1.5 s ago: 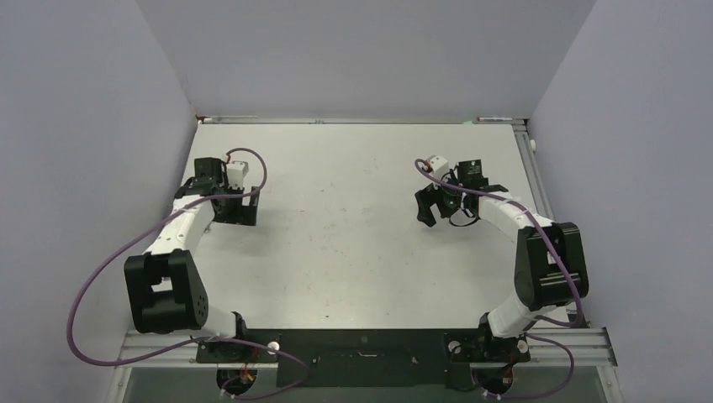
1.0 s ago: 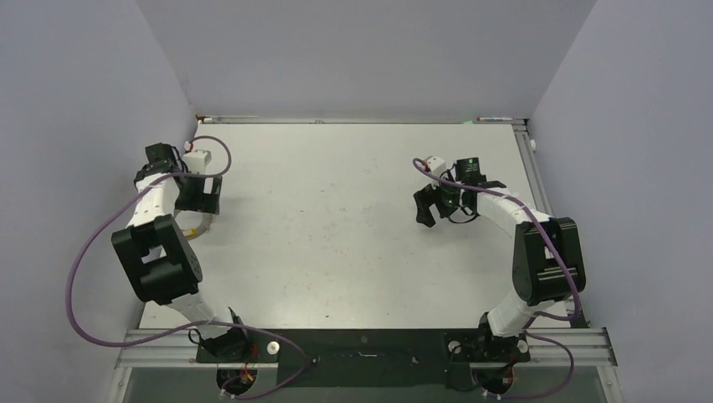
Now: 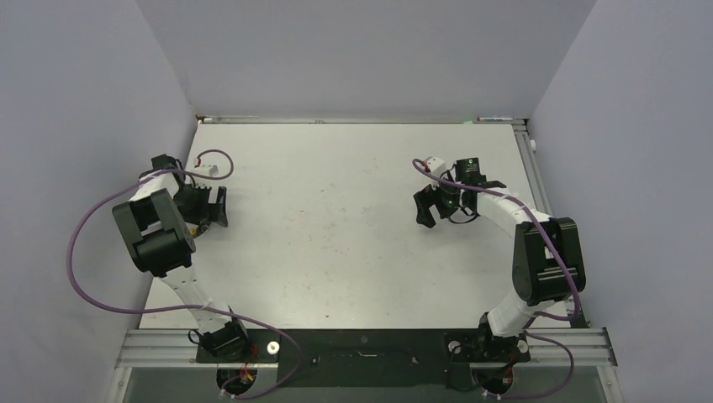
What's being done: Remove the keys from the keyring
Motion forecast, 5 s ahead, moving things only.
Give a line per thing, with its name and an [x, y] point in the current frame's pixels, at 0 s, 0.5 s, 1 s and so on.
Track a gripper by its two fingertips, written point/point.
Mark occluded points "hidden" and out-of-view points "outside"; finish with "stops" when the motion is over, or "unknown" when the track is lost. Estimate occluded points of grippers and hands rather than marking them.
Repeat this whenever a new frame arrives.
large flat metal keyring disc: [192, 223] [239, 223] [285, 224] [302, 227] [302, 227] [302, 227] [302, 227] [302, 227] [306, 223] [320, 212] [325, 208]
small key with yellow tag: [192, 233] [243, 233] [293, 234] [304, 238] [304, 238] [304, 238] [304, 238] [303, 237] [305, 238] [309, 234] [317, 232]
robot's left gripper: [201, 223]/[228, 224] [234, 220]/[259, 228] [303, 227]/[321, 245] [281, 189]/[301, 209] [270, 186]/[273, 212] [287, 195]/[284, 211] [295, 204]/[291, 216] [291, 205]/[289, 213] [298, 210]/[297, 212] [314, 195]/[313, 197] [319, 192]/[319, 194]
robot's right gripper: [418, 221]/[437, 204] [417, 221]/[437, 204] [421, 219]/[440, 204] [420, 220]/[439, 204] [422, 220]/[441, 205] [425, 220]/[444, 206] [425, 220]/[444, 206] [416, 223]/[434, 209] [390, 212]/[406, 203] [360, 207]/[373, 194] [349, 209]/[358, 188]

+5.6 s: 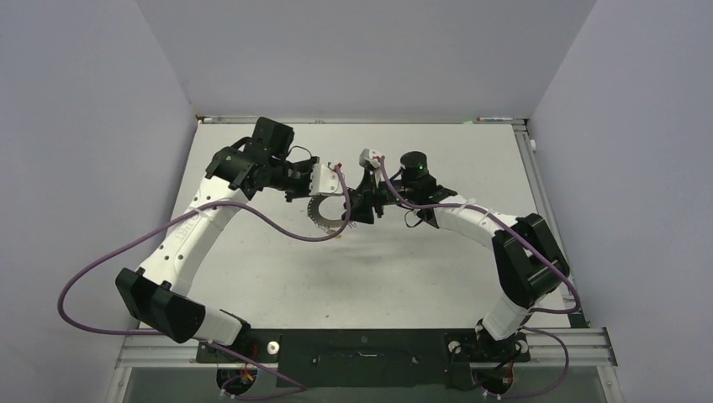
large flat metal keyring disc: [331, 208] [345, 183] [358, 154] [360, 143] [358, 139] [355, 139] [352, 140] [355, 142] [365, 156] [366, 180] [366, 201]
small key with yellow tag: [333, 232] [338, 217] [343, 185] [343, 176] [341, 173] [338, 173] [336, 179] [333, 176] [331, 177] hidden hidden
robot's left gripper: [324, 189]/[324, 191] [319, 158]/[327, 184] [265, 133]/[285, 142] [291, 169]/[304, 179] [328, 178]/[339, 200] [335, 175]/[344, 195] [342, 179]/[346, 188] [343, 179]/[343, 181] [338, 180]/[339, 180] [337, 201]/[338, 202] [336, 202]/[337, 204]
robot's right gripper: [342, 216]/[344, 205] [347, 199]/[347, 197] [363, 164]/[363, 162] [363, 155]/[364, 154] [362, 151]/[363, 150] [357, 151]/[357, 150] [356, 153]/[356, 152] [358, 155]/[358, 154] [369, 164]/[370, 164] [369, 191]/[370, 191] [369, 212]/[375, 212]

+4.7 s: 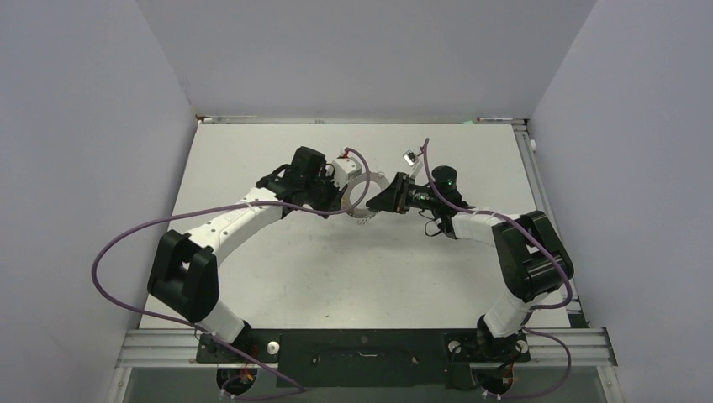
large flat metal keyring disc: [365, 195] [366, 207] [367, 216] [356, 207] [338, 195] [346, 204] [342, 210] stops
robot's left gripper: [339, 207]/[340, 208] [336, 206]/[337, 207] [336, 209]/[337, 210] [333, 190]/[334, 191] [333, 177]/[333, 179] [329, 171]/[329, 173] [330, 175]/[330, 177] [340, 173]/[339, 176] [344, 178]/[344, 180] stops
robot's right gripper: [367, 203]/[370, 203] [370, 223]/[379, 223] [376, 248]/[388, 245] [390, 214]/[401, 206] [404, 198]/[415, 186] [404, 186]/[414, 173] [384, 181]/[390, 167] [369, 182]/[372, 170] [355, 182]/[356, 174] [351, 186]/[351, 179] [348, 186]/[348, 184]

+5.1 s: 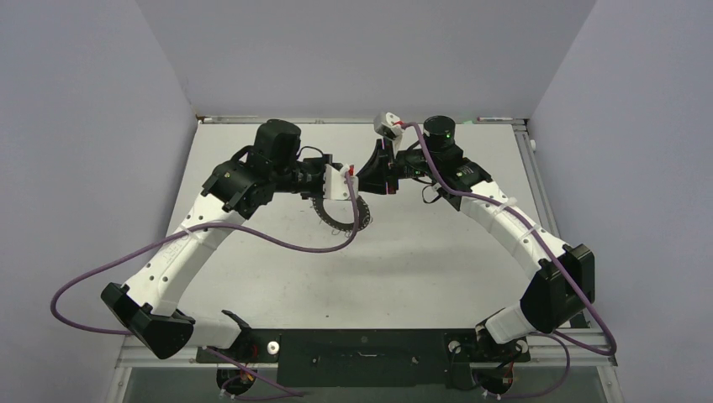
large flat metal keyring disc: [341, 209] [350, 212] [351, 211] [346, 211] [346, 212] [345, 214] [348, 218] [341, 210] [344, 224] [354, 238] [350, 239]
small key with yellow tag: hidden hidden hidden hidden hidden hidden hidden [337, 188] [345, 205] [347, 219] [348, 220]
robot's left gripper: [344, 178]/[344, 180] [333, 179]/[333, 181] [331, 184]/[331, 186] [330, 183]/[330, 186] [330, 179]/[330, 181] [331, 186]/[331, 188] [336, 191]/[336, 193] [332, 191]/[333, 193] [340, 212]/[341, 213] [346, 233]/[347, 233] [347, 234]/[348, 234]
robot's right gripper: [348, 186]/[348, 184] [349, 187]/[349, 185] [347, 181]/[347, 179] [347, 183]/[347, 180] [348, 188]/[348, 186] [348, 193]/[348, 191] [347, 195]/[346, 191] [368, 172]/[371, 155] [376, 194]/[382, 179] [364, 218]/[367, 204] [358, 228]/[359, 213]

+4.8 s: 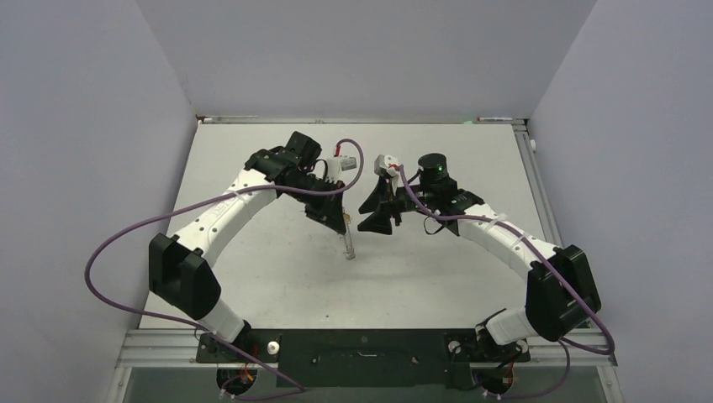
robot's right gripper: [358, 226]/[359, 210] [360, 234]/[361, 219] [354, 232]/[356, 215] [351, 226]/[353, 216] [351, 222]/[352, 219] [353, 216]/[354, 213] [354, 223]/[357, 215] [349, 225]/[351, 212] [345, 228]/[348, 214] stops

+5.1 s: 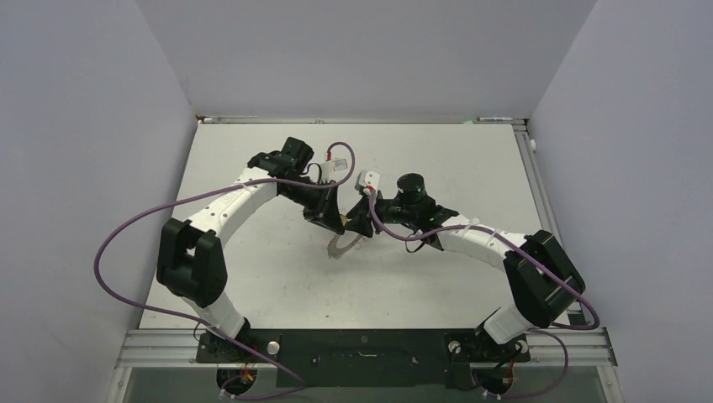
small key with yellow tag: [343, 220] [337, 216] [342, 220] [346, 223] [343, 221] [340, 219] [337, 216] [333, 214] [303, 203] hidden hidden
robot's left gripper: [343, 232]/[344, 232] [337, 226]/[339, 226] [336, 225]/[337, 225] [346, 235]/[347, 234] [345, 233]/[346, 233] [338, 226]/[339, 226] [336, 227]/[337, 227] [332, 226]/[334, 226] [311, 215]/[313, 215] [248, 208]/[249, 208] [241, 229]/[244, 229]

